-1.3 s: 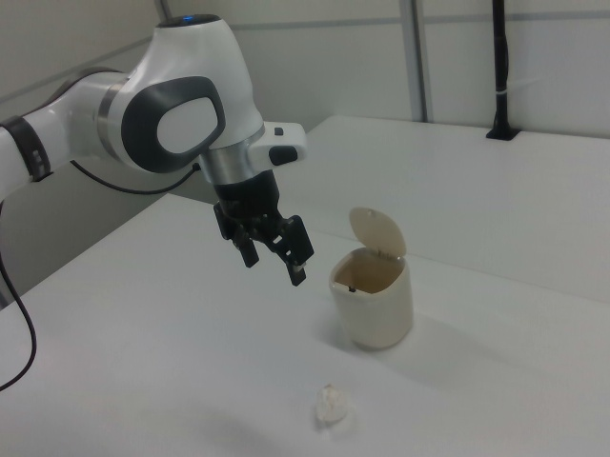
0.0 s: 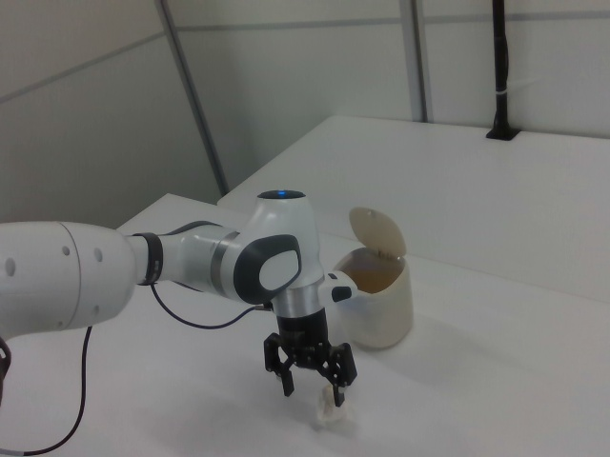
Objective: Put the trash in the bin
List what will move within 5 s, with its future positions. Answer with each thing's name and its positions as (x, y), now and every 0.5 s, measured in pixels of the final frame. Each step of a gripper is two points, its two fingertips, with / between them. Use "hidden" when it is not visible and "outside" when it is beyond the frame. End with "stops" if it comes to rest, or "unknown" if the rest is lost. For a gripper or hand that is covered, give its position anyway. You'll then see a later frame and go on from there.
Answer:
crumpled white paper: (331, 405) (337, 361) (344, 316) (348, 291) hidden hidden (366, 301) stops
gripper: (339, 402)/(292, 393) (348, 413)/(314, 407) (354, 376)/(332, 373) (372, 250)/(348, 250) (387, 259)/(352, 258) (366, 256)/(327, 245) (303, 266)/(263, 252) (276, 282)/(235, 265) (280, 277)/(239, 260) stops

